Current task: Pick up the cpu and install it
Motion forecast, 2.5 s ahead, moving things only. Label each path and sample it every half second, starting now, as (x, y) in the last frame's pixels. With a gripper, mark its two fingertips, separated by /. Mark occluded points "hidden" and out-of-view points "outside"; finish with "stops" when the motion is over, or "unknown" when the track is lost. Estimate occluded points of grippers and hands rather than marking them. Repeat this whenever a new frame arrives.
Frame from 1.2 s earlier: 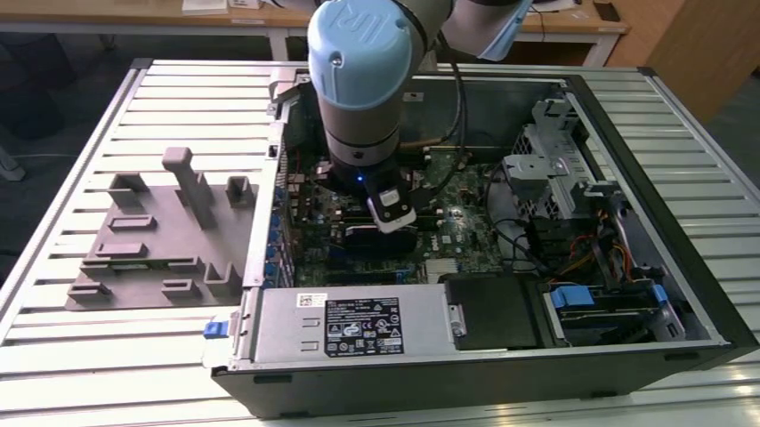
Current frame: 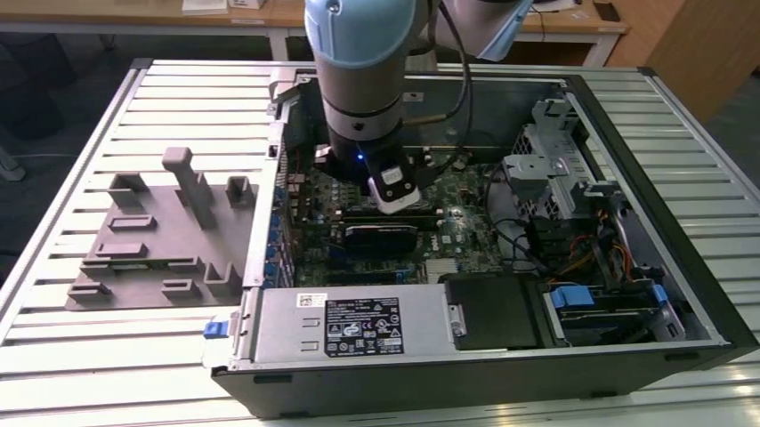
gripper: (367, 190)/(367, 190) (369, 192)/(369, 192) (376, 191)/(376, 191) (382, 188)/(382, 188) (388, 186)/(388, 186) (393, 183)/(393, 182)

